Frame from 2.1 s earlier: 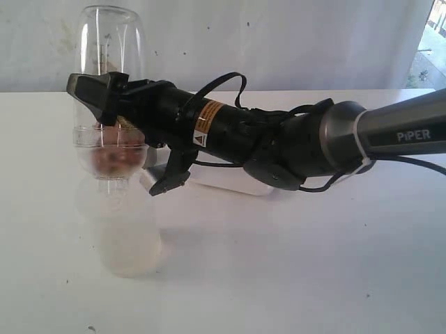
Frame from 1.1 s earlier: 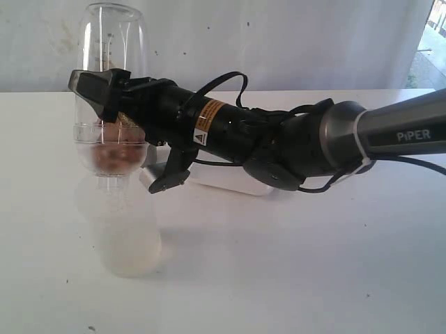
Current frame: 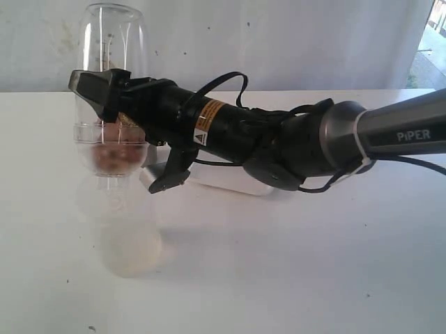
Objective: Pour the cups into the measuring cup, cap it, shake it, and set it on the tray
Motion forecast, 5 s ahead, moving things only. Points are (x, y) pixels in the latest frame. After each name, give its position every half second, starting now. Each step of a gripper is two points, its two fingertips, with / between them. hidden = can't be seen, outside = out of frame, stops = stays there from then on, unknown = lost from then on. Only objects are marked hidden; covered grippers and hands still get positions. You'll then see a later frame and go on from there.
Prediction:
clear lidded measuring cup shaker: (111, 93) (111, 93) (111, 93) (111, 93) (111, 93) (162, 85) (225, 74) (259, 82) (248, 107) (239, 111) (235, 111)
robot's right gripper: (121, 88)/(74, 78) (121, 88)/(74, 78) (121, 88)/(74, 78) (121, 88)/(74, 78) (121, 88)/(74, 78) (141, 62)/(163, 5) (239, 64)/(292, 68) (230, 77)/(279, 80) (220, 114)/(263, 113) (218, 114)/(261, 112) (214, 120)/(257, 113)

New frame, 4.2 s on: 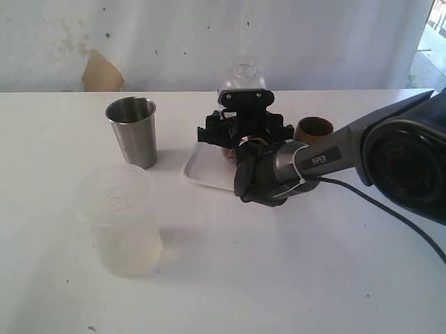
clear lidded measuring cup shaker: (241, 111) (237, 111) (234, 111) (233, 111) (229, 111) (231, 112) (234, 112) stops
robot's right gripper: (218, 114)/(261, 112) (218, 115)/(261, 113) (211, 119)/(253, 110) (208, 126)/(254, 114) (202, 115)/(249, 104) (210, 82)/(261, 71) (216, 0)/outside outside outside outside outside

